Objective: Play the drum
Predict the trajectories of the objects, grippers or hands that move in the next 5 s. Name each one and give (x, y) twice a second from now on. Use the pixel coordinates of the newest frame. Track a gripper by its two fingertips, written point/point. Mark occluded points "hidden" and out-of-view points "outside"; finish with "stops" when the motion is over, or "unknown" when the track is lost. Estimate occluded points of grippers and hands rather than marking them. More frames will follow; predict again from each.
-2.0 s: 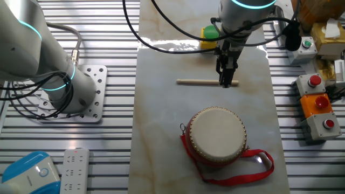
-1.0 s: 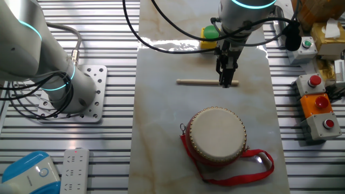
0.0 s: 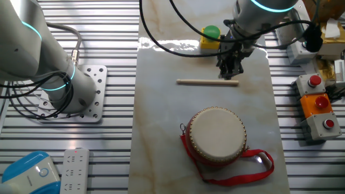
gripper: (219, 63)/(222, 77) (220, 70)/(220, 71) (220, 70)/(220, 70) (221, 71)/(221, 71) (219, 78)/(219, 78) (216, 77)/(216, 77) (216, 77)/(216, 77) (217, 77)/(217, 78) (215, 73)/(217, 83) stops

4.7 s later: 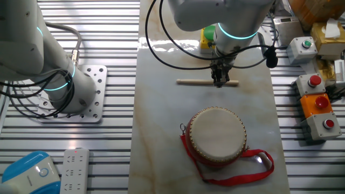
gripper: (214, 72)/(217, 85) (214, 72)/(217, 85) (214, 72)/(217, 85) (214, 72)/(216, 85) (214, 75)/(215, 84) stops

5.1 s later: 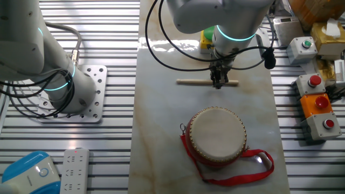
wooden drumstick: (208, 82) (208, 82) (208, 82) (208, 82) (208, 82) (208, 82) (208, 82) (210, 80) (214, 76) (217, 72) (221, 75)
gripper: (214, 77)/(215, 83) (214, 77)/(215, 83) (214, 77)/(215, 83) (211, 77)/(213, 86) (213, 76)/(214, 86) (212, 77)/(214, 85) (213, 80)/(213, 82) (215, 78)/(216, 81) (220, 72)/(221, 75) (222, 68)/(224, 71) (225, 69)/(228, 71)

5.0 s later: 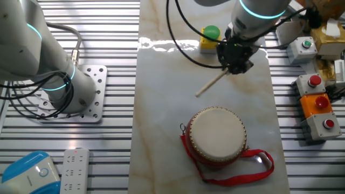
wooden drumstick: (221, 75) (230, 87) (235, 91) (239, 94) (239, 94) (239, 95) (236, 100) (239, 95) (245, 85) (252, 74) (248, 72)
gripper: (225, 69)/(228, 71) (232, 77)/(236, 79) (240, 85)/(244, 86) (240, 85)/(244, 86) (240, 85)/(244, 86) (240, 85)/(244, 86) (239, 89)/(243, 90) (236, 97)/(239, 99) (243, 77)/(247, 79) (252, 64)/(256, 65) (247, 70)/(251, 72)

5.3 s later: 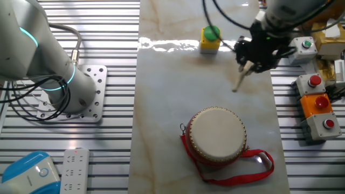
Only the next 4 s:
wooden drumstick: (244, 73) (233, 73) (227, 75) (219, 80) (213, 86) stops
gripper: (242, 69)/(246, 71) (233, 68)/(236, 70) (228, 73)/(229, 77) (225, 78)/(226, 81) (225, 78)/(225, 81) (224, 74)/(226, 84) (226, 76)/(227, 81) (232, 63)/(234, 69) (232, 63)/(233, 68)

